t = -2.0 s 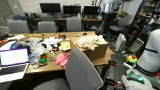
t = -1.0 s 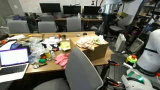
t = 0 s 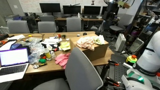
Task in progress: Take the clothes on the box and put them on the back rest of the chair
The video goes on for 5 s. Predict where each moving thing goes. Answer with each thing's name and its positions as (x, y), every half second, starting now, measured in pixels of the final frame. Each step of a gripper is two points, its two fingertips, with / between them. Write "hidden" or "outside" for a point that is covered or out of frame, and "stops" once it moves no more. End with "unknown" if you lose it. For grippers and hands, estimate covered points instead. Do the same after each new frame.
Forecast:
gripper: (109, 24)/(104, 25) (102, 21)/(96, 21) (101, 28)/(95, 28) (99, 33)/(93, 32) (101, 36)/(94, 35) (102, 36)/(95, 35) (102, 40)/(95, 40) (103, 45)/(96, 45) (103, 44)/(96, 45) (101, 44)/(97, 45) (98, 44)/(98, 44)

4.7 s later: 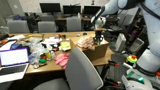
light green cloth: (98, 40) (97, 39) (97, 37) (96, 35) (94, 33) (93, 31) (90, 30) (86, 33) (82, 36) (80, 38) (80, 38)
gripper: (100, 45)/(97, 45) (98, 44)/(98, 44) (97, 39)/(97, 39) (98, 30)/(98, 30) (101, 24)/(101, 24) (98, 18)/(98, 18) (95, 18)/(95, 18) (91, 19)/(91, 19) (87, 22)/(87, 22) (85, 24)/(85, 24) (85, 23)/(85, 23)

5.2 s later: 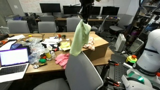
light green cloth: (80, 38) (79, 44) (77, 51) (76, 57) stops
gripper: (85, 23)/(85, 23) (88, 21)/(84, 24) (91, 18)/(84, 23) (94, 21)/(87, 23) (92, 23)/(85, 25) (89, 28)/(82, 29) (88, 35)/(81, 36) (88, 40)/(81, 40) (88, 42)/(81, 42) (89, 43)/(82, 43) (89, 43)/(82, 43)

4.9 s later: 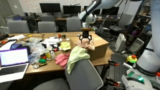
peach cloth: (86, 43) (86, 43) (86, 43) (86, 43) (86, 41) (86, 37) (86, 33) (89, 28) (91, 24) (93, 26) (94, 27)
gripper: (89, 43)/(82, 43) (89, 43)/(82, 42) (88, 44)/(83, 43) (86, 44)/(85, 44) (86, 39)/(85, 39) (87, 31)/(86, 31) (89, 23)/(88, 23) (92, 16)/(91, 15) (95, 8)/(94, 8) (98, 7)/(97, 7) (99, 10)/(98, 10)

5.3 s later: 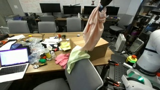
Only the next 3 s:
peach cloth: (94, 29) (93, 28) (89, 29) (86, 40) (83, 57) (83, 60) (83, 60)
gripper: (100, 11)/(99, 11) (98, 11)/(98, 12) (93, 10)/(93, 11) (91, 11)/(90, 12) (91, 10)/(90, 14) (95, 7)/(92, 16) (102, 13)/(100, 20)

